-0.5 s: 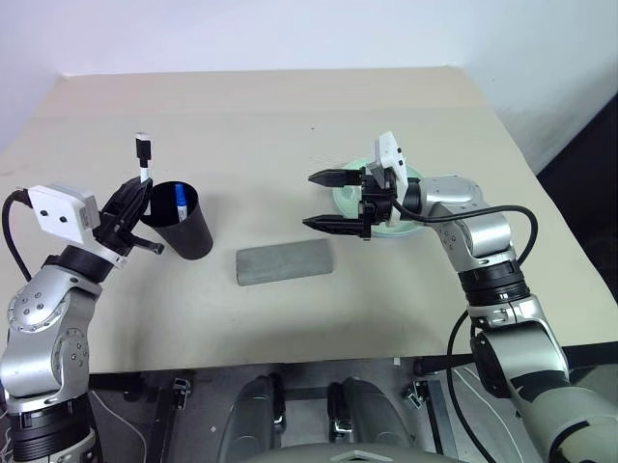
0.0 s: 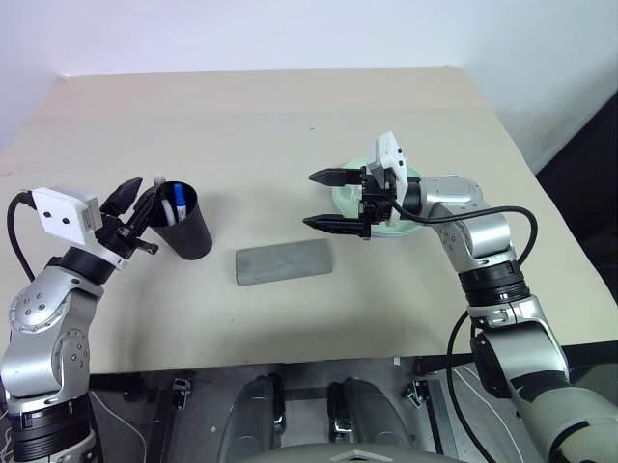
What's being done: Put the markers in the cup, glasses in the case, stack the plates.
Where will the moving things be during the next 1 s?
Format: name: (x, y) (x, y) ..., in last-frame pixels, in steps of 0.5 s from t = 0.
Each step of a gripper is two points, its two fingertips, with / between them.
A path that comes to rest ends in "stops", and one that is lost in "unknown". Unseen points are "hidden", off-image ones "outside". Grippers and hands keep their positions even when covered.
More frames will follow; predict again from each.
black and white marker: (168, 211) hidden (179, 226)
left gripper: (142, 177)/(159, 184) (116, 180)/(167, 196) (79, 198)/(130, 217)

